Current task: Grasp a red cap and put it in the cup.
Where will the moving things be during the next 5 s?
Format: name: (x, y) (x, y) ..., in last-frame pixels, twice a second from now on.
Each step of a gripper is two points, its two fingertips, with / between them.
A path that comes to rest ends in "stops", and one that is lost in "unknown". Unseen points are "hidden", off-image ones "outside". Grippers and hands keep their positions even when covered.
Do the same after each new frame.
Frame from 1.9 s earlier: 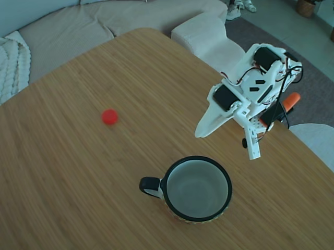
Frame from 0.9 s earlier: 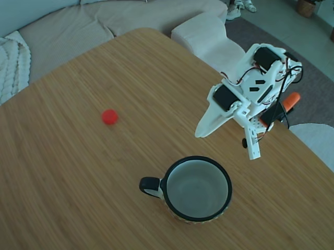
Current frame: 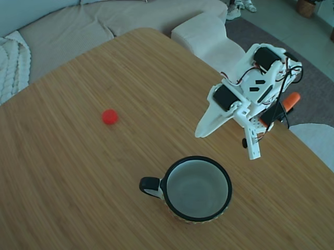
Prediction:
gripper: (199, 138)/(198, 137) (199, 136)/(197, 135) (184, 113)/(182, 112) (143, 80)/(140, 78) (125, 78)/(122, 76) (110, 84)/(106, 82) (108, 86)/(104, 85) (113, 100)/(109, 99) (116, 104)/(101, 103) (119, 110)/(96, 108) (118, 111)/(95, 110)

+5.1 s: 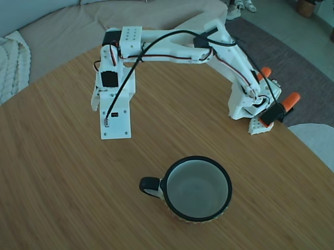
gripper: (118, 111)/(95, 111) (116, 117)/(93, 117) (119, 121)/(97, 122) (119, 117)/(98, 117) (119, 115)/(98, 115) (119, 115)/(97, 115) (119, 119)/(107, 119) (118, 120)/(107, 120) (111, 97)/(98, 96) (121, 90)/(105, 88) (159, 83)/(145, 78)

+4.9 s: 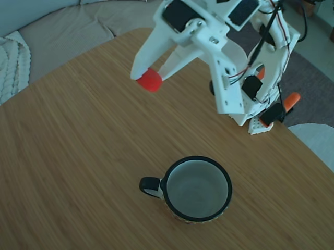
red cap: (149, 80) (184, 89) (188, 120) (168, 162) (169, 174) (187, 180) (190, 181) (184, 178) (179, 177) (190, 185) (191, 185)
gripper: (149, 85)/(134, 81) (186, 73)/(176, 67) (192, 120)/(182, 119) (163, 161)/(149, 165) (171, 174)/(157, 182) (186, 173)/(173, 182) (196, 187)/(185, 199) (196, 186)/(185, 197) (182, 173)/(169, 183) (191, 180)/(180, 191) (195, 180)/(185, 191)

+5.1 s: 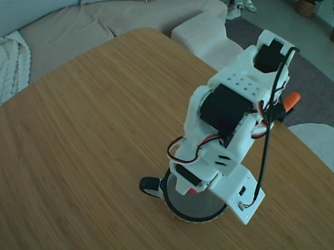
red cap: (191, 184) (192, 186) (200, 199) (192, 192) (194, 196) stops
gripper: (195, 180)/(185, 191) (195, 180)/(185, 191) (197, 177)/(168, 207) (197, 177)/(166, 209) (185, 157)/(147, 182) (163, 97)/(116, 95) (181, 112)/(145, 119) (193, 116)/(185, 117) (203, 113)/(201, 113) (196, 123)/(194, 123) (203, 136)/(201, 136)

